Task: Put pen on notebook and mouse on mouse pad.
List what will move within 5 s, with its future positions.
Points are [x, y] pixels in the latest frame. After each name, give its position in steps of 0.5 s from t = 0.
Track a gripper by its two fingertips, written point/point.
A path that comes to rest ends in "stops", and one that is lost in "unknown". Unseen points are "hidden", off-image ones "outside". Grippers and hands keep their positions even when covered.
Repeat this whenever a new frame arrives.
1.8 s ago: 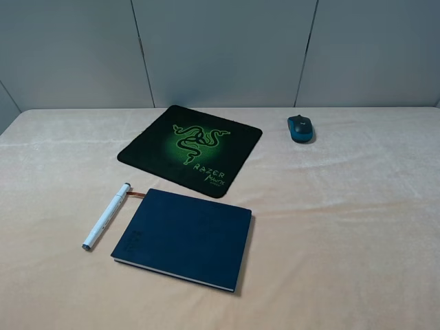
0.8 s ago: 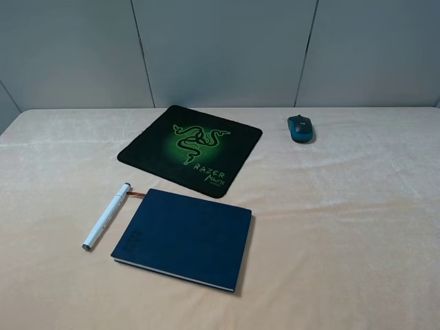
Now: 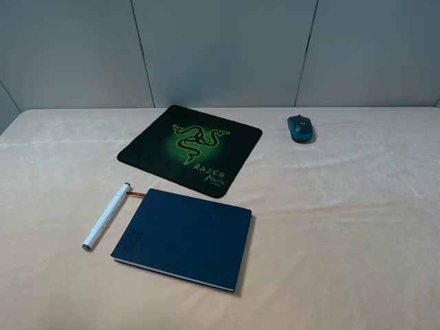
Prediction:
left gripper: outside outside [10, 183]/[67, 187] [37, 198]/[96, 204] [54, 203]/[109, 212] [64, 208]/[116, 216] [69, 210]/[120, 219] [71, 210]/[120, 220] [74, 213]/[122, 221] stops

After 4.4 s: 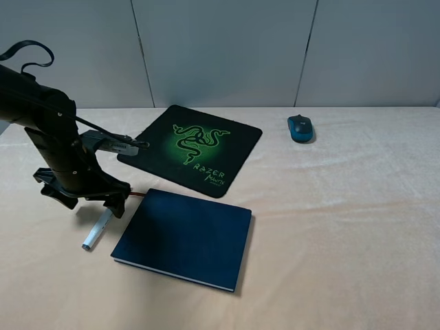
white marker pen: [107, 216] [107, 216] [102, 215] [98, 214] [94, 205] [89, 190] [103, 197] [130, 202] [156, 207] [171, 207] [181, 210]
left gripper: [74, 208]/[120, 218] [75, 211]/[119, 220] [83, 213]/[110, 219] [89, 215]/[104, 218] [87, 205]/[100, 208] [83, 191]/[96, 193] [96, 197]/[111, 199] [124, 200]/[137, 207] [152, 203]/[162, 215] [169, 202]/[172, 216] [180, 205]/[178, 219]

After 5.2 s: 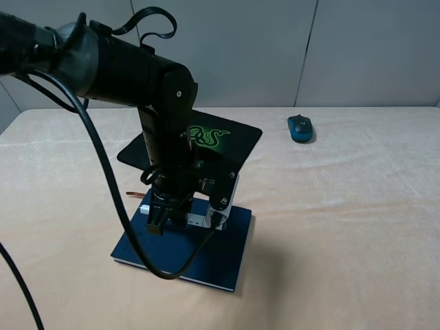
white marker pen: [184, 217] [181, 228] stops
left gripper: [181, 212]/[179, 225] [179, 223]/[176, 236] [179, 226]/[177, 239] [184, 211]/[170, 261] [179, 203]/[164, 256] [159, 167]/[143, 226] [82, 132]/[81, 198] [3, 98]/[18, 171] outside outside outside

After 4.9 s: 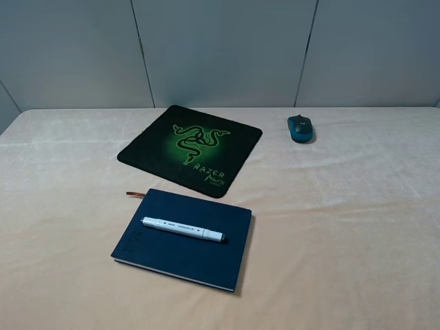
right gripper: outside outside outside [436, 59]/[439, 55] [383, 56]/[424, 51] [322, 80]/[372, 73] [294, 96]/[335, 88] [287, 110]/[326, 105] [286, 118]/[324, 115] [286, 126]/[323, 125] [286, 129]/[322, 128]

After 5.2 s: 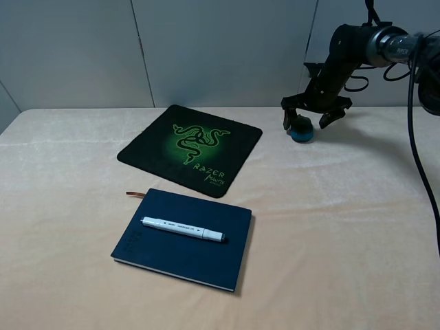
blue and black mouse: [300, 129] [300, 129] [300, 129] [304, 125] [308, 121] [308, 114] [271, 111] [233, 117] [203, 125] [202, 130] [200, 134]
right gripper: [285, 129]/[321, 128] [285, 130]/[320, 129] [285, 131]/[320, 130] [288, 128]/[320, 126] [293, 125]/[321, 122] [294, 119]/[318, 115] [257, 116]/[281, 109] [220, 122]/[244, 114] [190, 129]/[214, 121] [189, 134]/[213, 125] [188, 138]/[211, 129]

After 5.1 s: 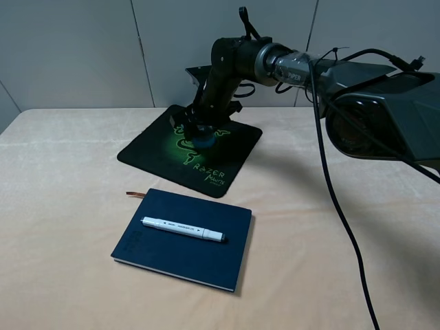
right gripper: [188, 139]/[211, 130] [178, 140]/[215, 129] [183, 122]/[221, 109] [193, 95]/[234, 80] [254, 114]/[317, 96] [342, 158]/[435, 136] outside outside outside outside outside

